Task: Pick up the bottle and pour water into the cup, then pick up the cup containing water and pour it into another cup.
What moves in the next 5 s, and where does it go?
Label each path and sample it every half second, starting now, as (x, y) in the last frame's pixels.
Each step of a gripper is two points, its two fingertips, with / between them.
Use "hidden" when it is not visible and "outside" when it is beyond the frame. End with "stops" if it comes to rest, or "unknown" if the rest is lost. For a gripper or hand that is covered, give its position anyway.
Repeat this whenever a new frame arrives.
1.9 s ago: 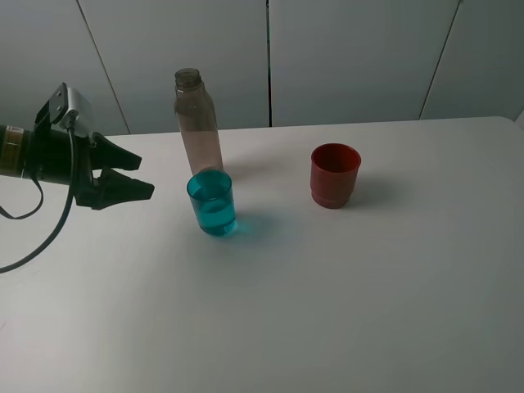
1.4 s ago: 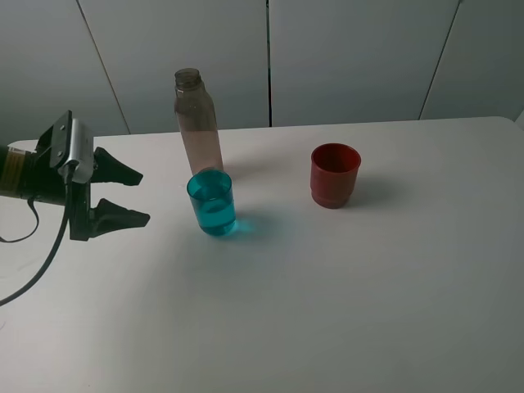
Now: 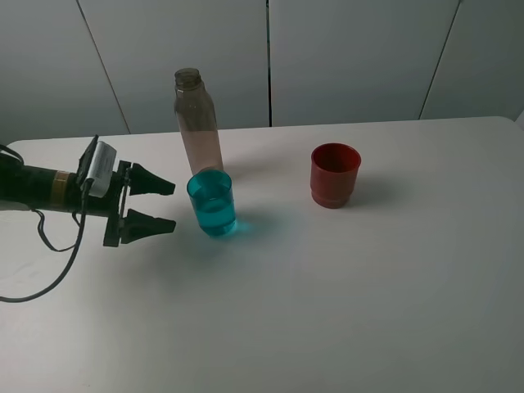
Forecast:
black two-finger gripper: (176, 223)/(175, 187) (183, 223)/(181, 186) (191, 224)/(189, 186) (201, 229)/(198, 189) (211, 226)/(207, 186) (220, 226)/(212, 186) (228, 224)/(218, 184) (235, 221)/(223, 181) (239, 219)/(226, 181) stops

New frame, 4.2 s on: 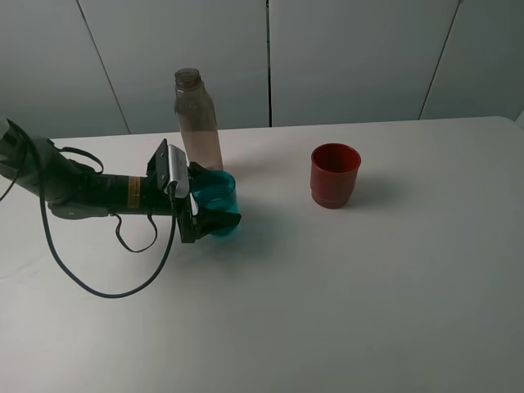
teal translucent cup: (215, 204) (215, 203) (216, 203) (219, 199) (233, 182) (248, 165) (271, 137) (284, 106) (287, 94) stops
black two-finger gripper: (241, 218)/(228, 180) (241, 217)/(228, 182) (241, 215)/(229, 183) (245, 211)/(232, 181) (260, 192)/(246, 163) (275, 174)/(259, 146) (300, 146)/(280, 119) (310, 116)/(288, 90) (311, 107)/(289, 78) (310, 109)/(289, 78) (309, 113)/(289, 80)

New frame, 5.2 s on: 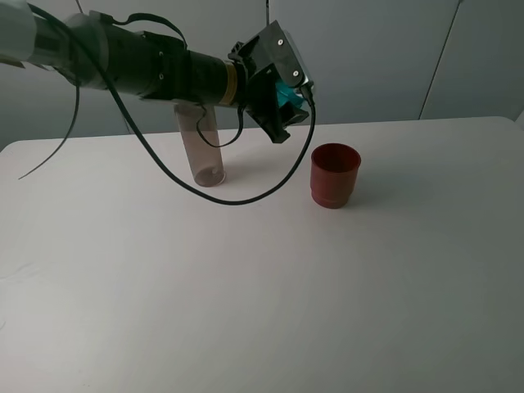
teal translucent cup: (287, 98) (291, 102) (295, 106) (297, 110) (301, 110) (307, 107) (311, 103) (315, 109) stops
black two-finger gripper: (309, 115)/(289, 81) (312, 118)/(293, 84) (316, 122)/(298, 87) (315, 125)/(299, 89) (318, 128)/(303, 89) (321, 125)/(309, 86) (325, 120)/(314, 81) (326, 129)/(320, 87) (323, 130)/(321, 86) stops

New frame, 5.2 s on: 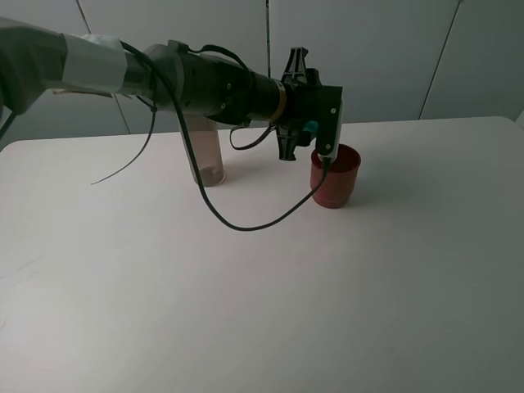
teal translucent cup: (314, 108) (315, 107) (316, 107) (318, 108) (318, 107) (319, 107) (320, 107) (321, 106) (322, 106) (326, 107) (326, 87)
black two-finger gripper: (318, 133)/(325, 87) (316, 132)/(328, 86) (316, 131)/(330, 86) (316, 132)/(333, 87) (314, 130)/(335, 87) (313, 130)/(339, 89) (311, 129)/(342, 89) (310, 127)/(344, 90) (310, 126)/(347, 91) (315, 128)/(349, 89) (325, 111)/(338, 63)

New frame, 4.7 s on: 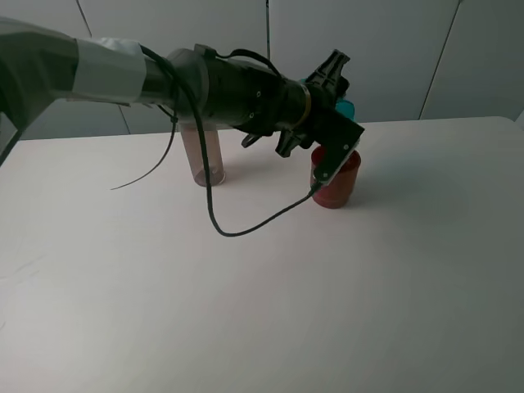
teal translucent cup: (327, 108) (325, 72) (302, 92) (272, 117) (269, 178) (271, 191) (269, 199) (266, 204) (263, 209) stops
black two-finger gripper: (318, 130)/(347, 87) (329, 98)/(330, 47) (326, 113)/(305, 69) (302, 136)/(287, 99) (291, 199)/(286, 163) (291, 212)/(288, 176) (288, 220)/(286, 183) (285, 227)/(283, 189) (282, 231)/(280, 191) (280, 210)/(282, 169) (289, 146)/(284, 99)

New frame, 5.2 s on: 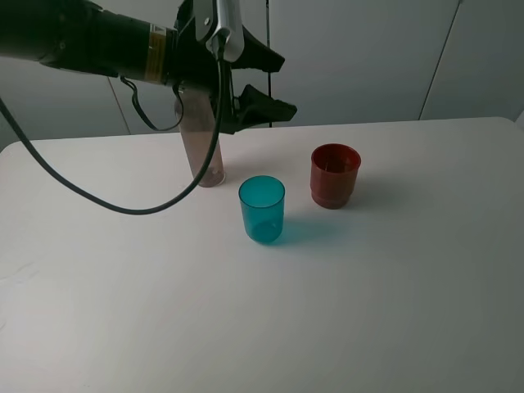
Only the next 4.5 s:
black two-finger gripper: (296, 110)/(285, 60) (289, 10)/(272, 2) (197, 42)/(170, 51) outside outside outside outside outside outside outside

